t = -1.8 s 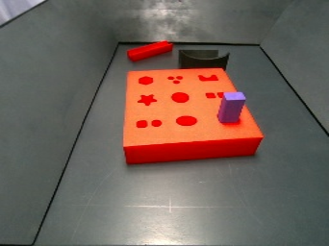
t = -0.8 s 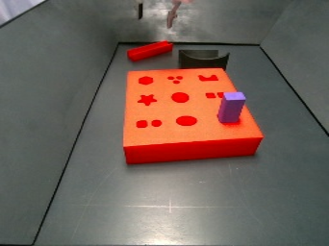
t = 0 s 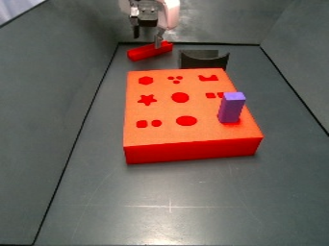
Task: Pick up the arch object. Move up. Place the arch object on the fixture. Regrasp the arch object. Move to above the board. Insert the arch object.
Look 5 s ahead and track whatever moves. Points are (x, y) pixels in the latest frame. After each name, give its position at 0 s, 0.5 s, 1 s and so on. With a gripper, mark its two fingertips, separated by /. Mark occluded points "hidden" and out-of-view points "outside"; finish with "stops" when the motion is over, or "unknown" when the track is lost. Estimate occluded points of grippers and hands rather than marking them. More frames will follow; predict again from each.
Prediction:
red arch peg: (150, 51) (150, 51) (150, 51) (150, 52) (150, 53) (150, 49) (149, 39) (149, 29) (148, 16) (141, 5) (143, 1)
gripper: (158, 47)/(139, 39) (154, 57)/(136, 49) (150, 61)/(132, 53) (145, 59)/(137, 55) (146, 60)/(137, 56) (146, 57)/(137, 54) (145, 46)/(137, 43) (146, 35)/(137, 33) (145, 24)/(136, 22) (144, 8)/(134, 7) outside

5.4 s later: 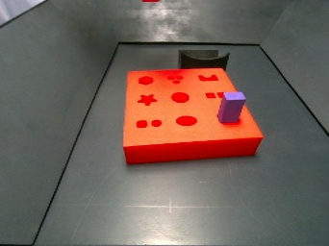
red arch peg: (151, 1) (169, 1) (184, 3) (197, 5) (203, 10) (206, 15) (205, 26) (205, 45) (205, 53) stops
gripper: outside outside (196, 1)/(178, 2) (208, 10)/(191, 11) (219, 10)/(202, 11) (220, 10)/(203, 10) (218, 21)/(201, 21) (215, 48)/(200, 48) (227, 45)/(192, 44) (234, 16)/(196, 16) outside

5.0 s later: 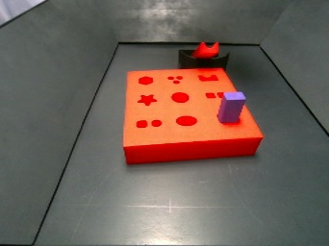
red arch peg: (205, 53) (205, 53) (205, 53) (205, 53) (205, 53) (205, 53) (205, 53) (205, 53) (205, 53) (205, 53) (212, 36)
gripper: outside outside outside outside outside outside outside (234, 3)/(197, 2) (229, 32)/(194, 33) (218, 54)/(199, 54) (223, 37)/(208, 38)

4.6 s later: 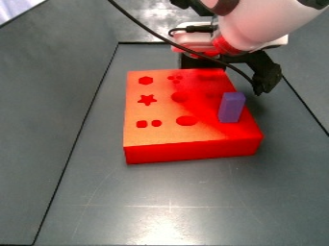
red arch peg: (205, 53) (214, 32) hidden hidden hidden (175, 2) (167, 4) (163, 7) (187, 17) (207, 27) (215, 35)
gripper: (216, 53)/(201, 54) (225, 30)/(209, 32) outside outside outside outside outside outside outside (223, 9)/(203, 9) (230, 20)/(211, 21)

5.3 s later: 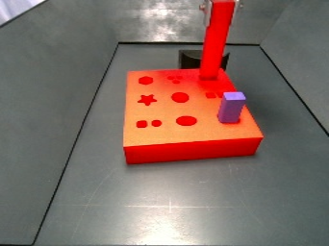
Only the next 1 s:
gripper: (229, 25)/(211, 26) (231, 29)/(212, 30) (222, 29)/(204, 31)

